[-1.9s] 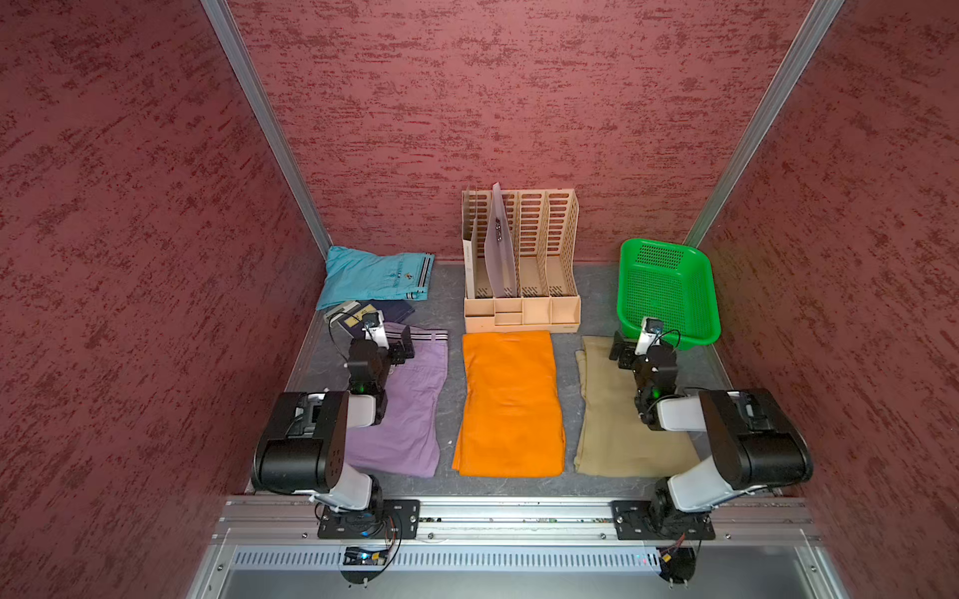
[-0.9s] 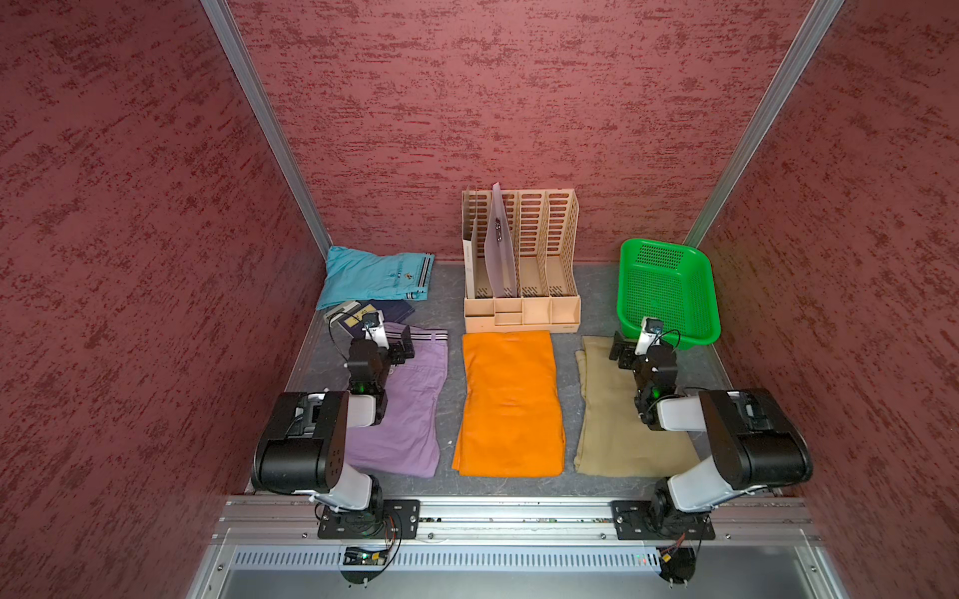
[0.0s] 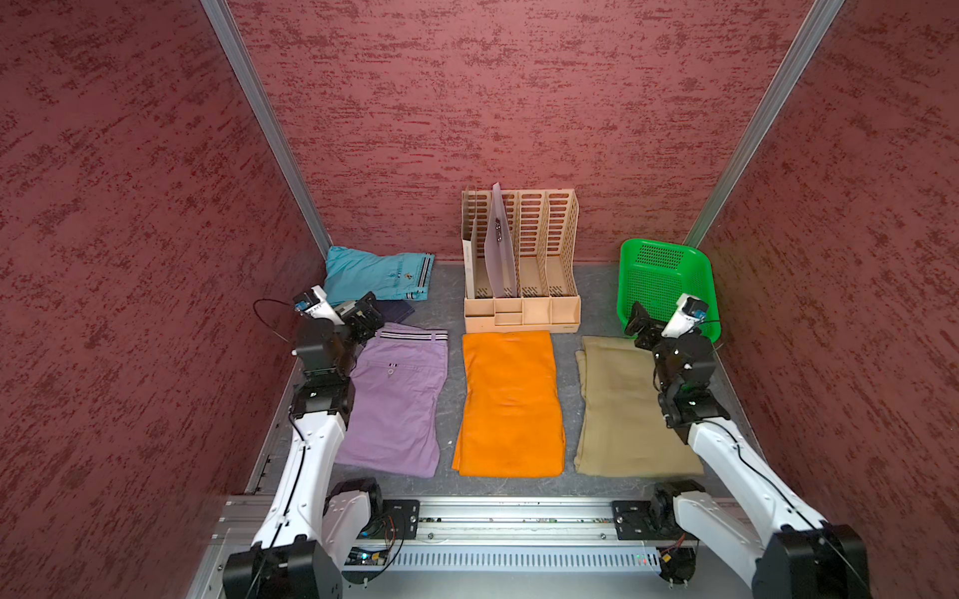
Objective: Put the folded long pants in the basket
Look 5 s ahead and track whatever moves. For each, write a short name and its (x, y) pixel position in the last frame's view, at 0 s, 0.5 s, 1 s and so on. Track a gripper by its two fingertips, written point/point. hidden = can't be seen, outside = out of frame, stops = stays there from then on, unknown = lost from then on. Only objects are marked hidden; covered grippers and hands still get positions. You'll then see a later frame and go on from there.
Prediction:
khaki folded long pants: (632, 409) (632, 409) (632, 409) (632, 410) (629, 415) (626, 421) (620, 423) (611, 423) (605, 424) (599, 427) (596, 423)
robot's left gripper: (342, 313)/(374, 295) (441, 379)/(468, 370) (449, 395)/(477, 387) (450, 397)/(476, 389) (454, 395)/(479, 387) (507, 387)/(531, 377) (541, 372)/(559, 354) (555, 365)/(569, 340) (555, 362)/(565, 335) (546, 365)/(558, 337) (553, 366)/(556, 361)
robot's right gripper: (635, 303)/(672, 314) (590, 359)/(619, 371) (574, 352)/(606, 358) (583, 364)/(600, 364) (591, 365)/(597, 365) (585, 368)/(590, 369) (579, 372)/(583, 370) (572, 373)/(575, 370) (564, 376)/(567, 373) (553, 388)/(556, 384) (551, 390)/(554, 385)

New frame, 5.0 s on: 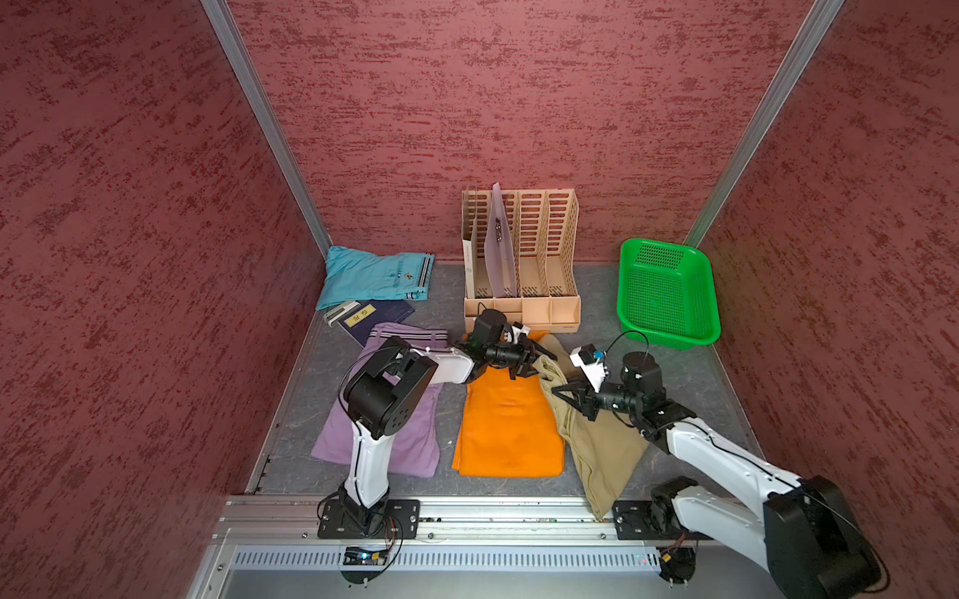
khaki folded long pants: (598, 425) (575, 388) (562, 376) (557, 379) (555, 380) (551, 380) (539, 382) (517, 385) (506, 389) stops
green plastic basket: (667, 292) (667, 292) (667, 292) (667, 293) (667, 295) (669, 328) (671, 356) stops
robot's left gripper: (553, 367)/(557, 359) (552, 346)/(554, 344) (519, 340)/(521, 339) (521, 344)/(524, 343) (519, 348)/(522, 347) (517, 348)/(520, 347) (504, 350)/(507, 349) (472, 353)/(475, 351) (454, 363)/(457, 361) stops
robot's right gripper: (552, 390)/(554, 385) (551, 377)/(569, 360) (588, 354)/(618, 364) (611, 313)/(640, 329) (635, 304)/(661, 319) (649, 364)/(672, 379) (617, 360)/(641, 373) (568, 385)/(594, 393) (547, 392)/(572, 398) (543, 392)/(554, 396) (552, 386)/(554, 387)

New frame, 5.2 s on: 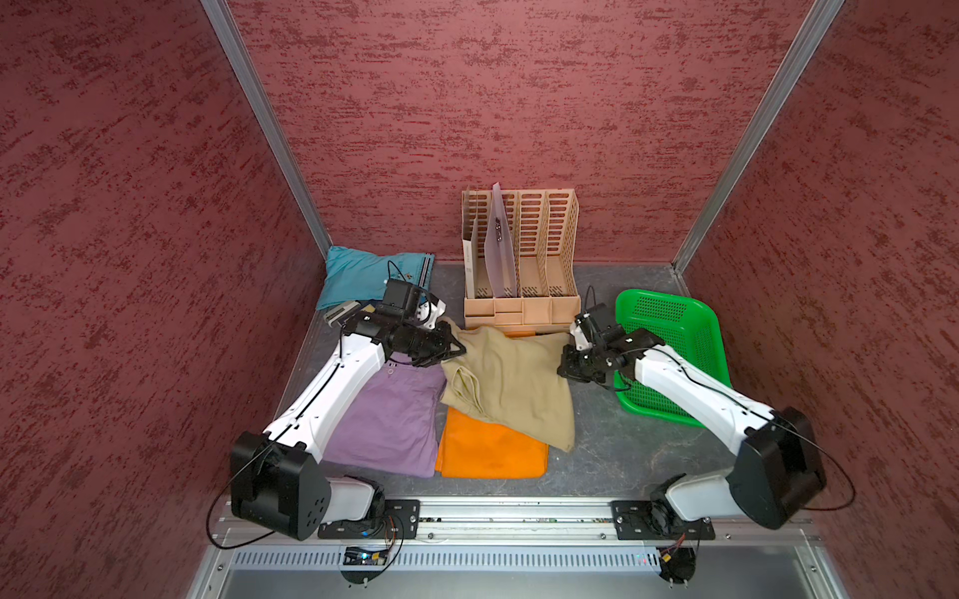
khaki folded long pants: (511, 382) (566, 344) (619, 342) (622, 361) (612, 376) (626, 385) (641, 388) (673, 389) (652, 379) (639, 382) (633, 384)
green plastic basket: (671, 356) (672, 358) (673, 358) (664, 358) (640, 365) (629, 379) (640, 384) (664, 394) (664, 392) (656, 394) (644, 398)
robot's left gripper: (462, 353)/(465, 351) (514, 298)/(517, 297) (587, 302)/(590, 301) (600, 320)/(603, 320) (591, 356)/(594, 356) (600, 355)/(604, 356) (597, 374)/(600, 374) (648, 407)/(652, 407) (607, 344)/(610, 344) (614, 354)/(616, 354) (613, 331)/(616, 331)
robot's right gripper: (561, 371)/(563, 371) (624, 341)/(626, 342) (676, 353)/(677, 355) (646, 347)/(648, 349) (611, 365)/(613, 365) (656, 358)/(657, 359) (658, 391)/(659, 393) (674, 352)/(675, 353) (690, 352)/(691, 353) (680, 382)/(681, 384) (675, 405)/(677, 406)

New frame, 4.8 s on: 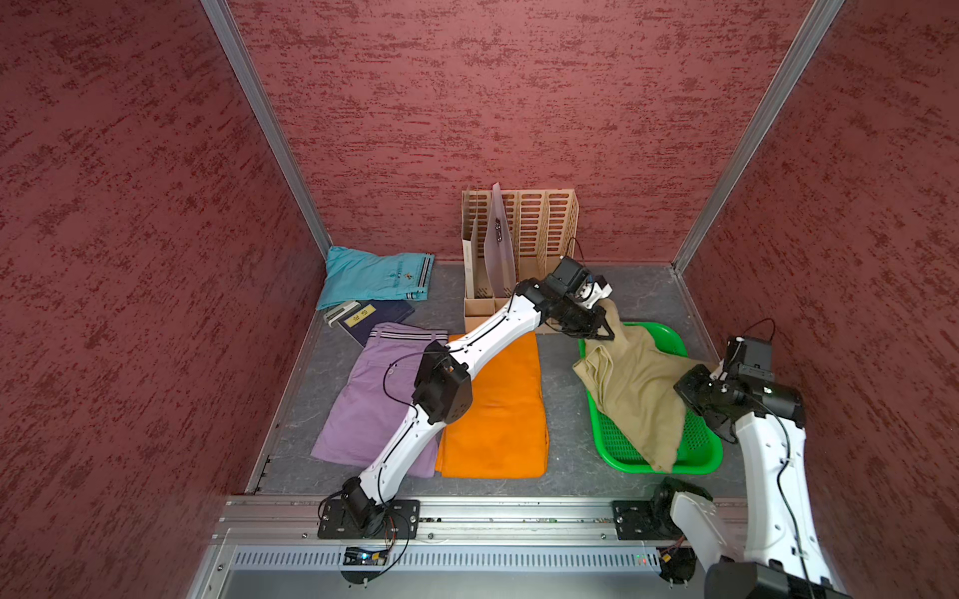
robot's left gripper: (611, 337)/(613, 337) (615, 334)/(618, 334) (619, 335)/(621, 335) (621, 342)/(623, 344) (622, 343)/(631, 348) (615, 314)/(633, 324) (583, 411)/(594, 417) (614, 450)/(627, 457) (671, 451)/(688, 463) (554, 376)/(573, 381) (521, 388)/(540, 390)
robot's right gripper: (681, 392)/(682, 393) (670, 422)/(671, 423) (658, 446)/(660, 448) (640, 454)/(641, 456) (630, 445)/(645, 462) (636, 384)/(646, 395) (621, 359)/(627, 366) (628, 361)/(635, 368) (631, 330)/(640, 340) (602, 333)/(619, 344) (588, 357)/(599, 359)

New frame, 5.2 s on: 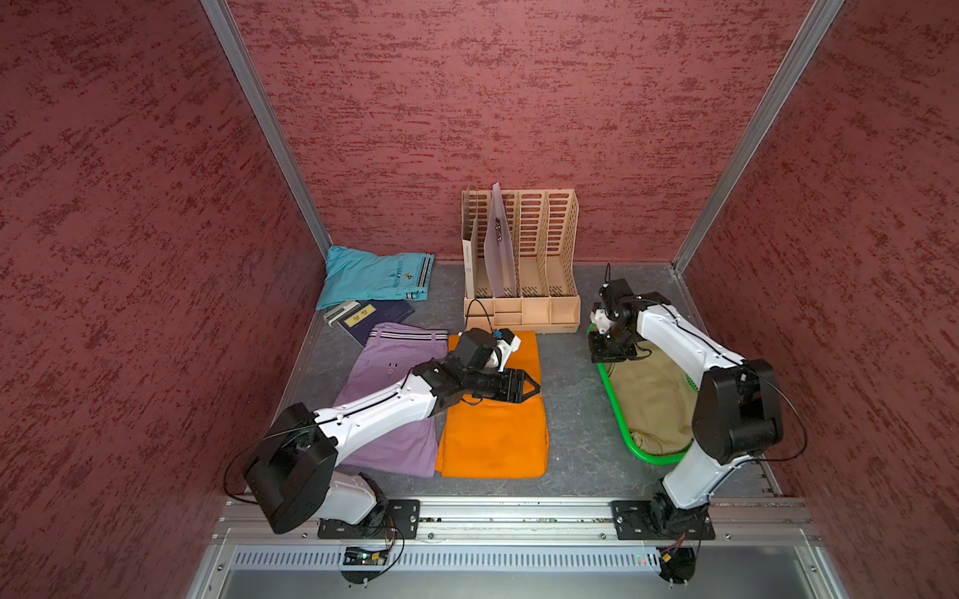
khaki folded long pants: (656, 392) (666, 401) (657, 396) (653, 394) (653, 394) (645, 395) (627, 398) stops
green plastic basket: (659, 389) (666, 400) (659, 397) (658, 397) (659, 397) (651, 398) (636, 401) stops
robot's left gripper: (520, 388)/(539, 390) (521, 384)/(540, 386) (522, 370)/(543, 370) (556, 368)/(577, 369) (564, 372)/(583, 373) (578, 369)/(581, 369) (547, 389)/(551, 387) (547, 386)/(552, 384) stops
robot's right gripper: (594, 361)/(601, 360) (600, 398)/(605, 394) (592, 404)/(609, 378) (640, 369)/(671, 378) (644, 367)/(673, 381) (643, 369)/(671, 381) (647, 372)/(676, 384) (660, 383)/(693, 394) (672, 398)/(702, 409) (680, 406)/(683, 407) (693, 398)/(695, 399)

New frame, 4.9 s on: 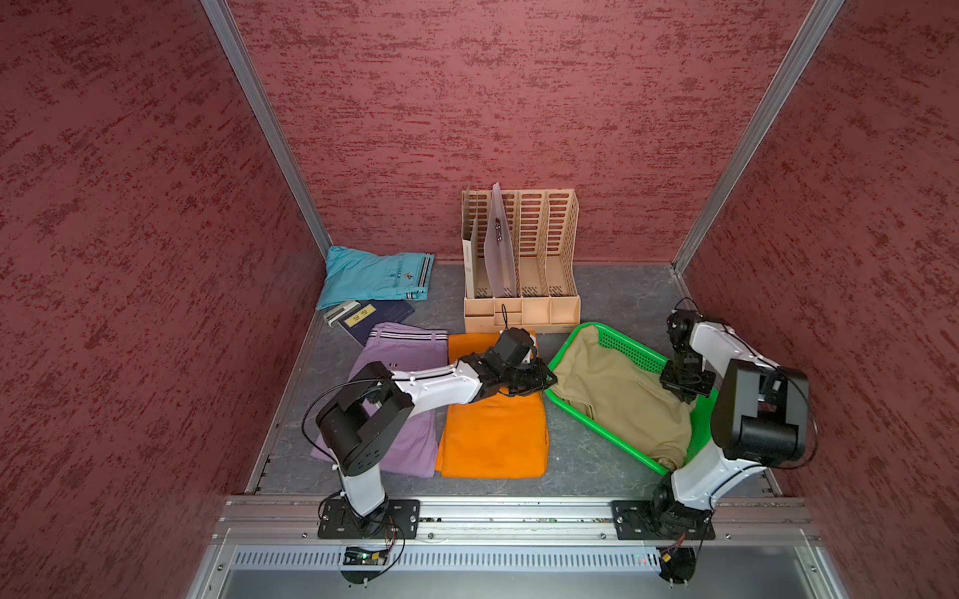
khaki folded long pants: (623, 397) (638, 397) (641, 397) (637, 398) (641, 397) (644, 396) (660, 389) (682, 383) stops
green plastic basket: (632, 400) (640, 398) (641, 398) (639, 398) (640, 398) (642, 398) (657, 392) (680, 385) (690, 380) stops
orange folded pants: (494, 406) (494, 406) (494, 406) (494, 406) (494, 406) (498, 407) (522, 412) (538, 415) (542, 415) stops
robot's left gripper: (547, 383)/(557, 380) (549, 381)/(559, 377) (544, 377)/(564, 373) (479, 378)/(503, 370) (444, 405)/(470, 393) (444, 432)/(468, 419) (465, 441)/(488, 431) (492, 437)/(518, 430) (478, 359)/(504, 356) (479, 368)/(502, 367) (474, 392)/(477, 391)
robot's right gripper: (687, 402)/(690, 402) (708, 389)/(711, 389) (694, 371)/(725, 383) (574, 359)/(596, 362) (507, 406)/(526, 398) (498, 450)/(514, 436) (534, 445)/(548, 438) (585, 385)/(606, 389) (571, 398)/(593, 401) (577, 407)/(600, 411) (580, 412)/(604, 416)

